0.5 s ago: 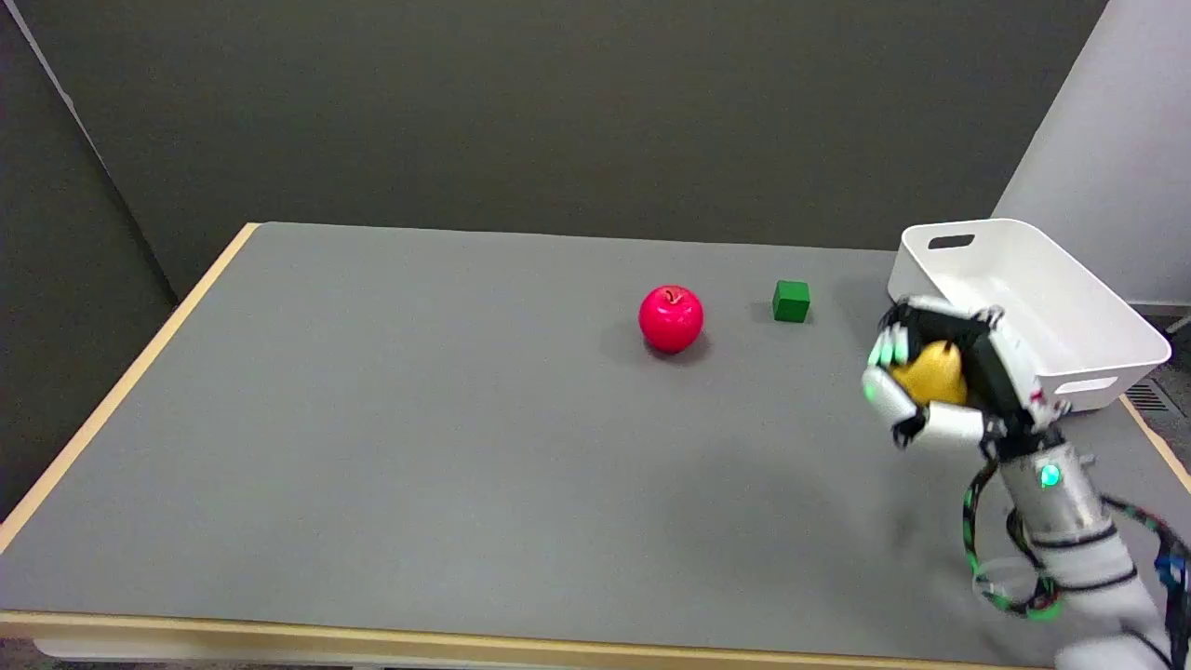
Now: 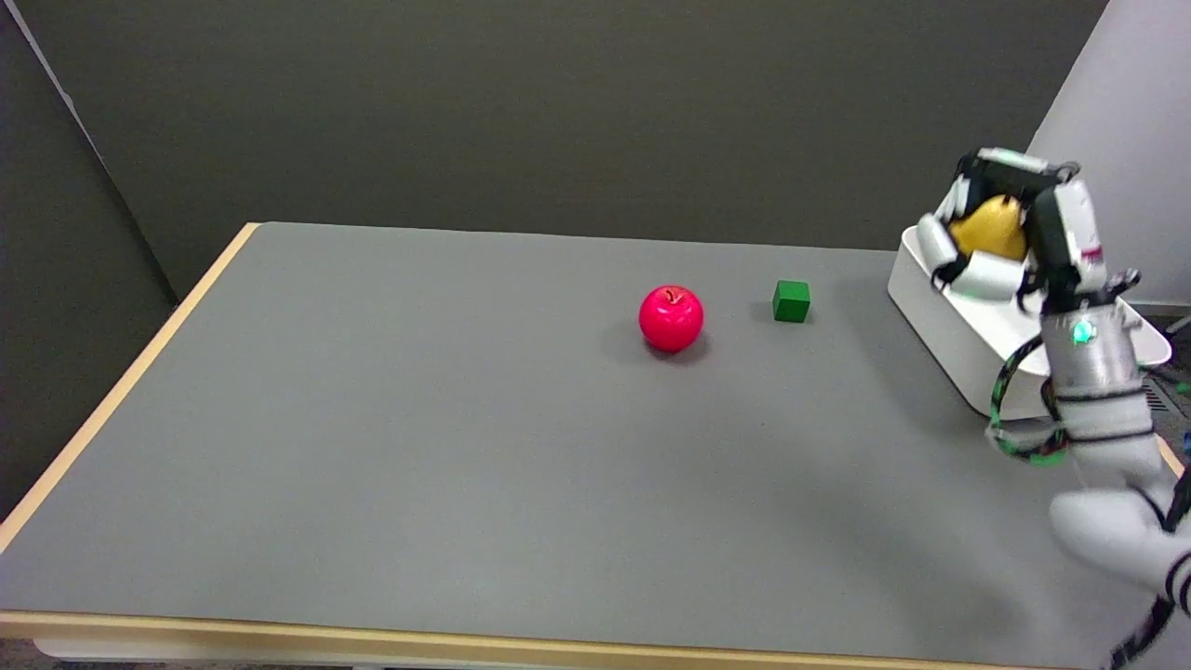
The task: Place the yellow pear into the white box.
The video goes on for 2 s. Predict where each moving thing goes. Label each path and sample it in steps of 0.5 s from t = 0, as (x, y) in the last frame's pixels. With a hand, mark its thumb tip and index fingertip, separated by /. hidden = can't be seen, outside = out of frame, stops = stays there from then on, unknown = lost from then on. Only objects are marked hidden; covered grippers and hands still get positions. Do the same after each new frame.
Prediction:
yellow pear: (990, 233) (1020, 180) (1040, 212) (1050, 277) (1046, 322)
five-fingered robot hand: (927, 222)/(945, 207) (955, 173)/(981, 165) (980, 197)/(1002, 192) (1003, 221)/(1029, 206) (1014, 229)/(1061, 188)

